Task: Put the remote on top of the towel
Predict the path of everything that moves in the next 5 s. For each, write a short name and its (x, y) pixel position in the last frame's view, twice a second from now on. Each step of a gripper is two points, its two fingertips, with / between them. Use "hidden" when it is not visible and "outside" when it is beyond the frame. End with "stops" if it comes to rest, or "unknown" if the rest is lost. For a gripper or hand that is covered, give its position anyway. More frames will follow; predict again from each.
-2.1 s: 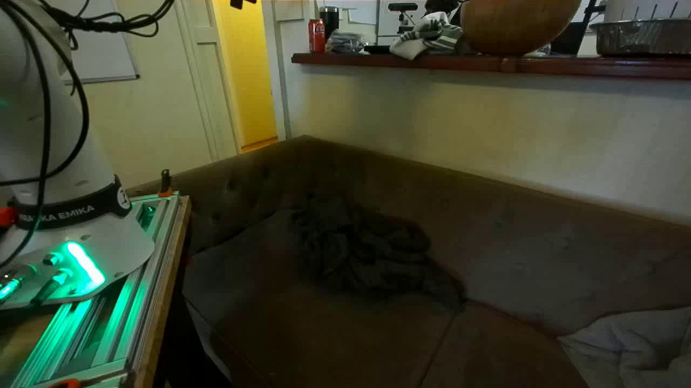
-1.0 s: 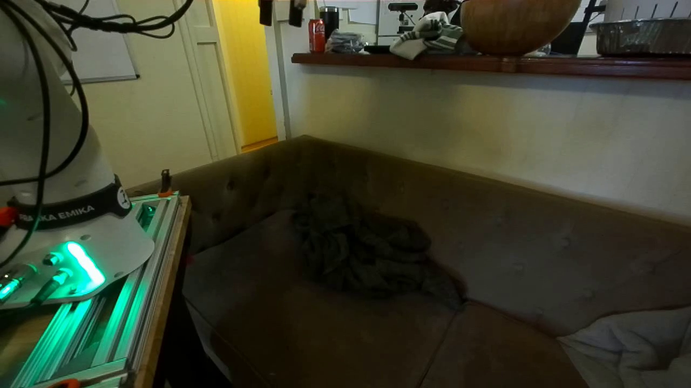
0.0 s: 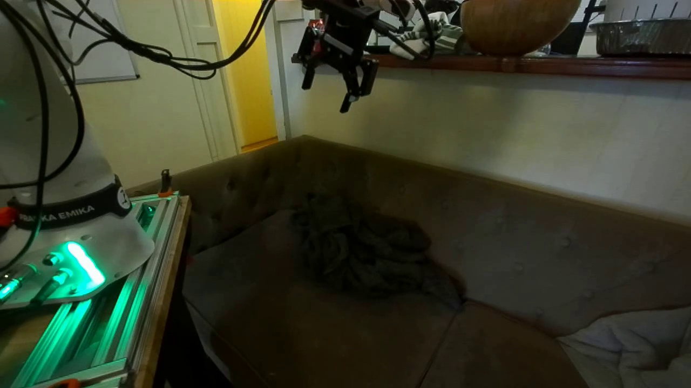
gripper: (343, 112)/(308, 91) (347, 155)/(309, 133) (381, 194)/(342, 176) (397, 188)/(358, 171) (411, 192)/(374, 179) (404, 206)/(381, 199) (387, 216)/(369, 205) (380, 227)/(359, 223) (362, 255)/(336, 257) (366, 253)/(340, 255) (386, 253)/(360, 259)

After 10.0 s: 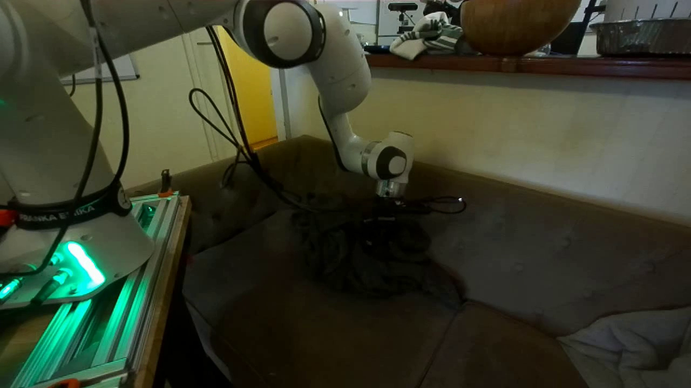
black remote: (378, 249) (379, 238) (381, 224) (351, 218) (359, 185) (377, 145) (397, 80) (411, 57) (424, 32) (428, 13) (427, 11)
gripper: (384, 251)/(372, 252) (383, 242)/(368, 242) (389, 224)/(371, 226) (362, 211)/(342, 211) (360, 213)/(340, 212) (387, 149)/(366, 153) (407, 72)/(386, 84) (418, 58)/(396, 71) (436, 22)/(416, 37) outside outside

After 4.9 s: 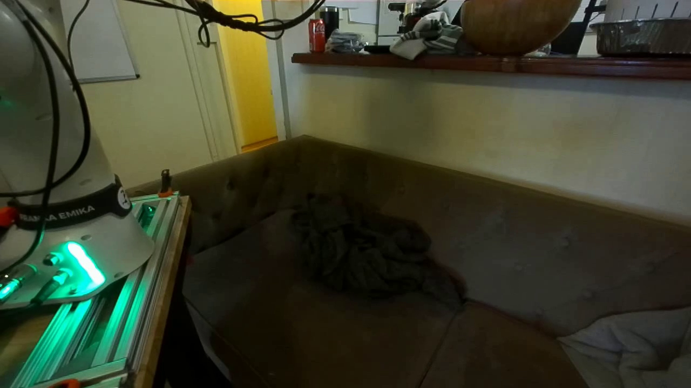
black remote: (428, 11) (426, 13) (424, 12) (422, 15) (420, 17) (419, 19) (421, 23) (426, 27) (426, 34) (423, 33) (419, 28)
gripper: outside outside outside/(428, 5) outside/(431, 3) outside/(431, 7) (450, 0)/(435, 11) (448, 3)/(434, 14) (441, 13)/(426, 21) (435, 34)/(420, 41) (438, 26)/(412, 38) outside/(402, 0)

